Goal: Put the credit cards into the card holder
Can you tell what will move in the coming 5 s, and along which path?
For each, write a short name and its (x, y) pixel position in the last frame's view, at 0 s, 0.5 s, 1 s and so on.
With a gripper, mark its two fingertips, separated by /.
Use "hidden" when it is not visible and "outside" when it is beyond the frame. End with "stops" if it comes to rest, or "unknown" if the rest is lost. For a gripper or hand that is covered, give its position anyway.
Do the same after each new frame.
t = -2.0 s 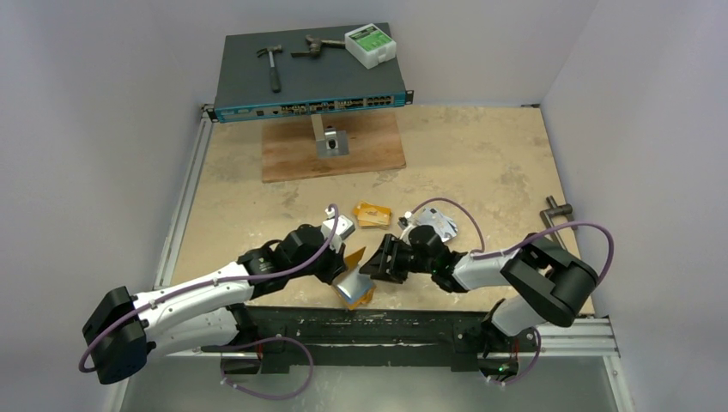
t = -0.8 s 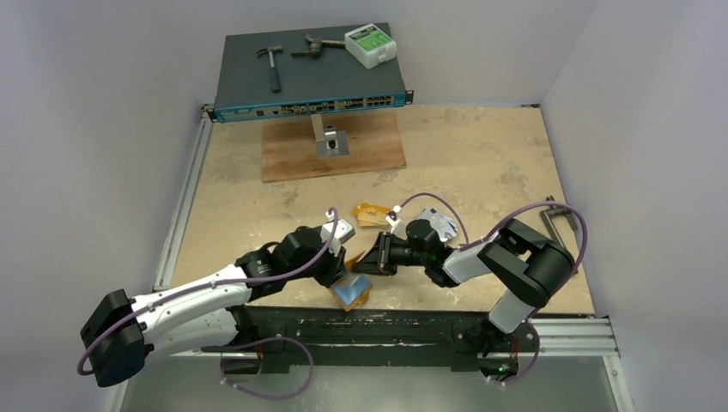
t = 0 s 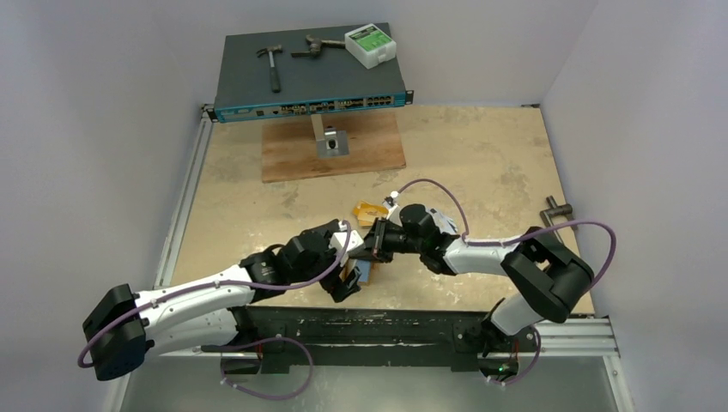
orange card holder: (361, 271) (366, 274) (375, 275) (375, 271) (369, 271) (366, 284) (366, 289) (370, 288) (374, 288) stops
robot's left gripper: (344, 261)/(360, 286) (350, 261)/(352, 263) (368, 266)/(368, 267) (359, 261)/(361, 262) (351, 262)/(352, 263) (340, 270)/(354, 278) (334, 252)/(356, 267) (311, 229)/(333, 248) (300, 206)/(322, 230) (294, 201)/(314, 223) (297, 209)/(314, 233)
robot's right gripper: (348, 254)/(349, 255) (355, 256)/(358, 258) (366, 254)/(378, 260) (370, 264)/(378, 268) (360, 270)/(366, 272) (355, 266)/(356, 266) (360, 278)/(362, 279) (359, 277)/(366, 277) (349, 247)/(363, 246) (340, 233)/(357, 232) (333, 227)/(350, 227)

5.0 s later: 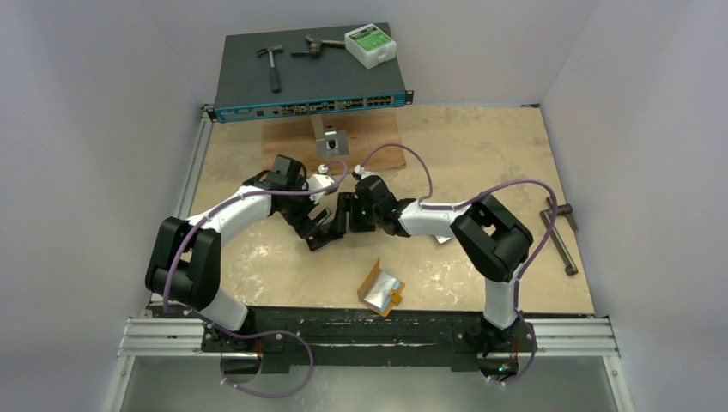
black credit card: (325, 233) (325, 233) (326, 234) (326, 235) (327, 234) (327, 231) (328, 229) (328, 228) (329, 223) (329, 221) (331, 217)
robot's left gripper: (297, 210)/(314, 233) (289, 210)/(308, 231) (292, 214)/(310, 234) (295, 217)/(313, 236) (297, 215)/(315, 235) (310, 208)/(324, 228) (315, 219)/(317, 227) (317, 228)/(317, 229) (319, 222)/(319, 223) (321, 219)/(321, 219) (322, 216)/(322, 217)
robot's right gripper: (332, 227)/(350, 226) (329, 230)/(345, 229) (333, 236)/(351, 236) (336, 241)/(342, 241) (346, 241)/(349, 242) (337, 232)/(338, 232) (332, 223)/(333, 222) (329, 223)/(331, 221) (339, 226)/(344, 224) (337, 214)/(339, 213) (329, 221)/(330, 220)

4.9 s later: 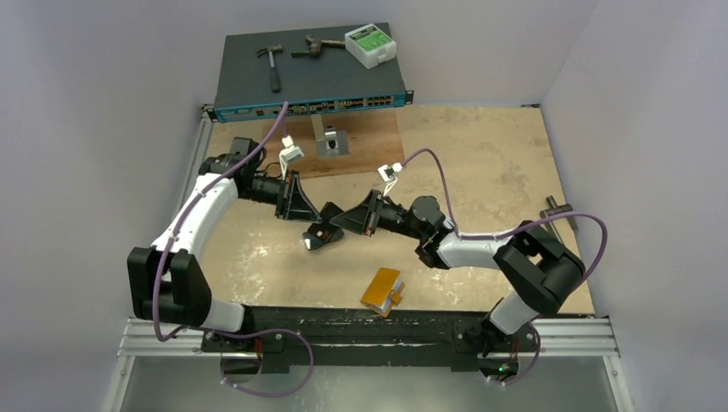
robot's left gripper: (322, 218)/(322, 218) (321, 214)/(322, 217) (321, 207)/(320, 210) (319, 200)/(319, 201) (318, 201)/(318, 202) (317, 201)/(316, 202) (319, 199)/(314, 212) (293, 177)/(304, 202) (275, 188)/(296, 208) (307, 211)/(310, 216) (310, 210)/(312, 215)

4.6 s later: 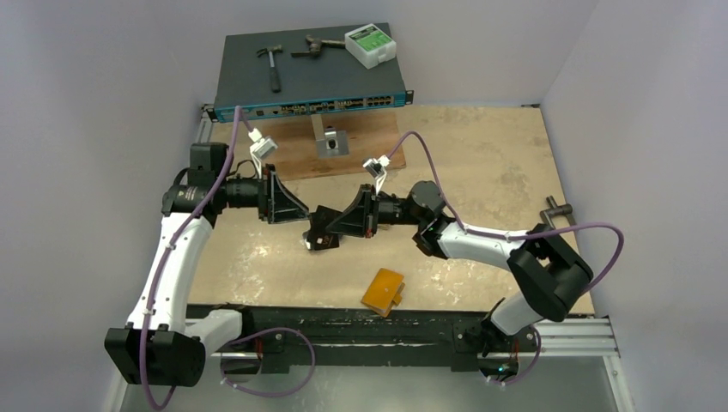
black credit card: (325, 225) (325, 225) (325, 225) (329, 223) (331, 223) (339, 227) (350, 235) (361, 234) (375, 240) (403, 256) (421, 272)
black credit card: (323, 237) (322, 237) (324, 236) (330, 235) (331, 231) (322, 219) (319, 218) (325, 229) (325, 233) (334, 249) (345, 267)
robot's left gripper: (308, 209)/(311, 213) (310, 210)/(312, 215) (313, 215)/(313, 215) (314, 217)/(314, 217) (313, 215)/(313, 216) (309, 212)/(310, 212) (306, 207)/(306, 208) (316, 219)/(317, 220) (310, 218)/(312, 219) (297, 206)/(321, 217) (348, 245)/(363, 273)
robot's right gripper: (326, 228)/(326, 227) (325, 228)/(325, 227) (325, 229)/(325, 228) (332, 225)/(332, 225) (335, 222)/(335, 221) (340, 223)/(340, 222) (351, 231)/(352, 230) (365, 231)/(365, 231) (373, 235)/(374, 234) (409, 259)/(410, 260) (426, 272)/(427, 273)

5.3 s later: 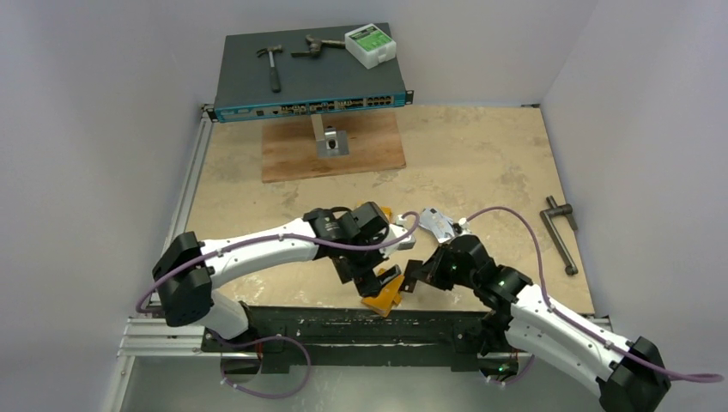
orange card holder: (382, 291) (380, 289) (374, 281) (361, 271) (356, 259) (356, 257) (357, 257) (357, 259) (357, 256) stops
black credit card: (411, 275) hidden hidden (390, 268) (386, 268) (379, 264) (374, 258) (389, 251) (395, 248) stops
black credit card: (345, 269) (347, 269) (345, 267) (334, 260) stops
robot's left gripper: (363, 264)/(377, 294) (373, 270)/(386, 302) (374, 260)/(389, 291) (347, 253)/(361, 276) (328, 239)/(343, 258) (333, 235)/(345, 249) (341, 234)/(347, 268) (344, 237)/(343, 270) (347, 234)/(346, 263) (349, 232)/(348, 252) (352, 231)/(353, 233)
robot's right gripper: (412, 274)/(414, 275) (399, 270)/(400, 270) (395, 270)/(396, 271) (392, 267)/(393, 268) (390, 269)/(391, 269) (378, 266)/(379, 266) (377, 251)/(379, 252) (395, 246)/(396, 246) (399, 249)/(400, 250) stops

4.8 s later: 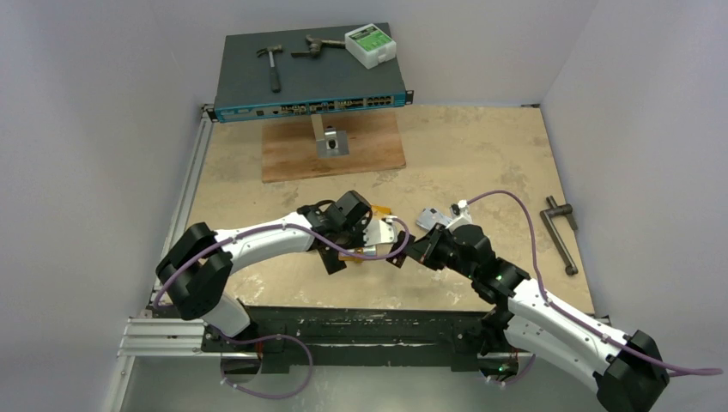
orange card holder: (357, 249) (361, 257) (364, 264) (367, 269) stops
black credit card: (399, 249) (391, 252) (383, 254) (376, 258) (378, 275) (386, 293) (388, 303) (383, 311) (379, 298) (375, 284) (367, 283)
robot's left gripper: (349, 235)/(350, 241) (357, 236)/(357, 238) (358, 258)/(359, 259) (356, 260)/(357, 260) (354, 257)/(355, 257) (354, 257)/(355, 257) (353, 256)/(355, 257) (353, 257)/(354, 257) (354, 257)/(355, 257) (354, 258)/(361, 263) (348, 251)/(358, 255)
robot's right gripper: (403, 249)/(404, 249) (409, 249)/(410, 250) (405, 253)/(406, 254) (374, 257)/(376, 257) (383, 278)/(384, 278) (388, 292)/(390, 292) (390, 297)/(391, 297) (385, 311)/(386, 311) (379, 301)/(380, 301) (374, 282)/(375, 282) (369, 282)/(371, 283)

